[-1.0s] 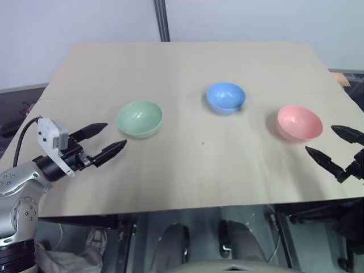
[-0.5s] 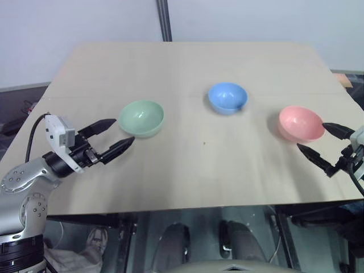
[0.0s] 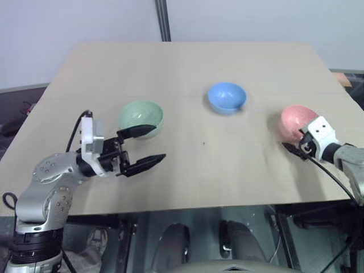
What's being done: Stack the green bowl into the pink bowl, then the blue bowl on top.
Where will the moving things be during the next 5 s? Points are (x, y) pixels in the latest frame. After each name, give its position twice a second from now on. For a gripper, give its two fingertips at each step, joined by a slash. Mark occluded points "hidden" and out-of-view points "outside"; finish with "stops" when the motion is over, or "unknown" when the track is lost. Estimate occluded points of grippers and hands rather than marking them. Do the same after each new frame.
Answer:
pink bowl: (300, 123) (295, 117) (235, 130) (217, 130) (217, 130) (217, 130) (218, 134) (215, 130) stops
green bowl: (141, 119) (141, 119) (142, 118) (143, 118) (135, 111) (197, 91) (221, 131) (215, 127) stops
left gripper: (157, 127)/(166, 154) (155, 123)/(168, 148) (139, 115)/(157, 135) (134, 125)/(154, 144) (140, 126)/(147, 133) (195, 114)/(199, 118) (218, 118)/(213, 146) (168, 106)/(180, 131) (149, 116)/(164, 138) (148, 117)/(163, 138) (152, 114)/(167, 135)
right gripper: (299, 130)/(282, 143) (280, 129)/(273, 135) (227, 139)/(221, 157) (221, 122)/(209, 150) (229, 119)/(215, 145) (257, 118)/(237, 139) (264, 120)/(242, 140) (268, 99)/(254, 122) (241, 100)/(240, 118) (236, 110)/(236, 117) (233, 122)/(232, 127)

